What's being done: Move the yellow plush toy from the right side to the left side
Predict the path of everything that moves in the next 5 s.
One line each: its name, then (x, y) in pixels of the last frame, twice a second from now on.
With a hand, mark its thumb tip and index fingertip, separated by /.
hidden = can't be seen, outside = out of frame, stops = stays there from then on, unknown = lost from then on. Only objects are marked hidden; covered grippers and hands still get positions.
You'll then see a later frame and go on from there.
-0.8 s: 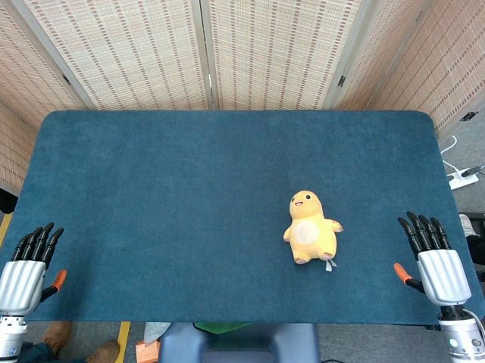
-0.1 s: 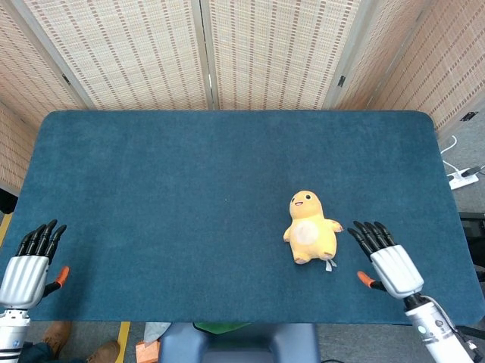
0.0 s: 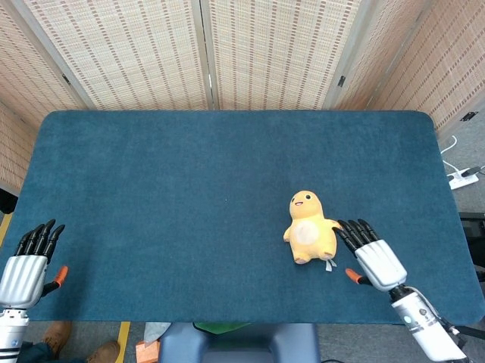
yellow plush toy: (310, 229) (309, 228) (287, 228) (231, 241) (219, 242) (220, 243) (220, 244) (220, 244) (220, 244) (216, 242) (186, 238)
left robot hand: (65, 267)/(64, 225) (59, 268)/(56, 225) (57, 268)/(53, 225) (51, 266)/(44, 223) (47, 266)/(38, 223) (51, 267)/(44, 224) (102, 270)/(103, 229) (176, 282)/(190, 242) (215, 279)/(237, 241) (219, 271)/(233, 244) (193, 263)/(201, 239)
right robot hand: (347, 270)/(333, 228) (329, 258)/(309, 218) (308, 256)/(288, 221) (256, 263)/(230, 233) (241, 261)/(212, 227) (254, 267)/(228, 229) (346, 263)/(344, 216) (380, 270)/(382, 220) (401, 273)/(407, 222) (413, 275)/(425, 222) (414, 276)/(426, 223)

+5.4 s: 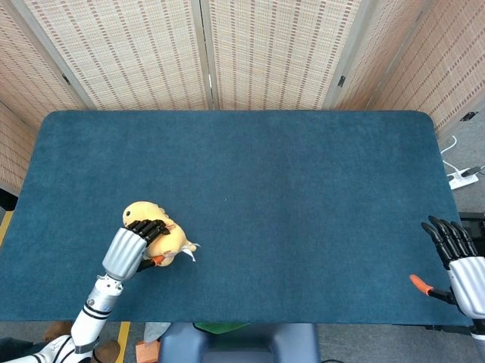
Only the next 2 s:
left robot hand: (163, 258)/(169, 232) (156, 262)/(165, 235) (157, 262)/(168, 228) (128, 267)/(133, 228) (90, 272)/(89, 231)
right robot hand: (411, 276)/(422, 224) (402, 282)/(411, 230) (398, 286)/(405, 234) (400, 286)/(407, 235) (402, 286)/(409, 237)

